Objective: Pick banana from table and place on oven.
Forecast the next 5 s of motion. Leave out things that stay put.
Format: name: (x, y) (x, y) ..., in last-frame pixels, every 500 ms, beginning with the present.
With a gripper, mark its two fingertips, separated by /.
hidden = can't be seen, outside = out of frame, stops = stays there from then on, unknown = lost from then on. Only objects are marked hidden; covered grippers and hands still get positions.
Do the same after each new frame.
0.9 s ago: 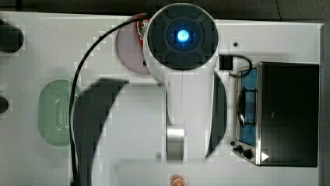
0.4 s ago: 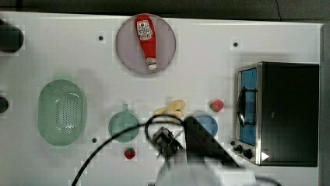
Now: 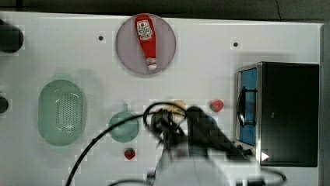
yellow peeled banana: (172, 109) (172, 109) (172, 109) hidden hidden hidden hidden hidden hidden hidden (286, 98)
gripper: (196, 149)/(169, 119) (186, 127)/(168, 106) (183, 123)/(166, 105) (179, 120)/(164, 104) (178, 128)/(165, 114) (172, 114)/(166, 108) (176, 114)/(169, 107) (181, 109)/(173, 99) (198, 96)/(188, 83) (247, 109)/(240, 98) (300, 113)/(292, 104)

